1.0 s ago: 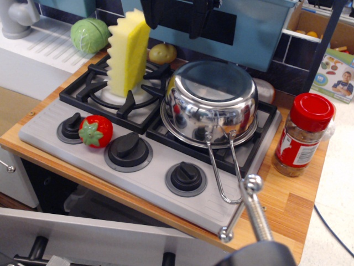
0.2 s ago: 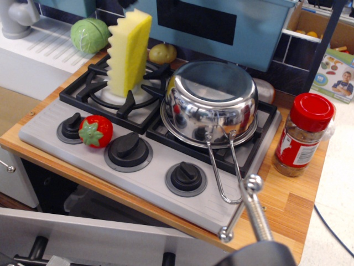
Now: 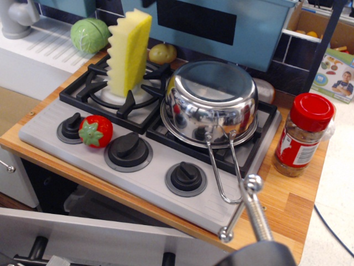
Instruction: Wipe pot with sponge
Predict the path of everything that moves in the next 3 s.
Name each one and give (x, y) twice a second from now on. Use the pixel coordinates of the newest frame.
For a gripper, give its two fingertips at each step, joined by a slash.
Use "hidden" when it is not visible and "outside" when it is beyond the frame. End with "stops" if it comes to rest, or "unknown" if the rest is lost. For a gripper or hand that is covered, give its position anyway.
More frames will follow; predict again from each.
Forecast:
yellow sponge: (128, 54) (128, 54) (128, 54) (136, 49) (149, 41) (187, 47) (211, 56)
black robot gripper: (108, 0)/(146, 7) (100, 5)/(135, 15) (110, 30)/(146, 41) (122, 32)/(151, 43) (142, 24)/(159, 32) (189, 32)/(205, 39) (222, 55)/(237, 62)

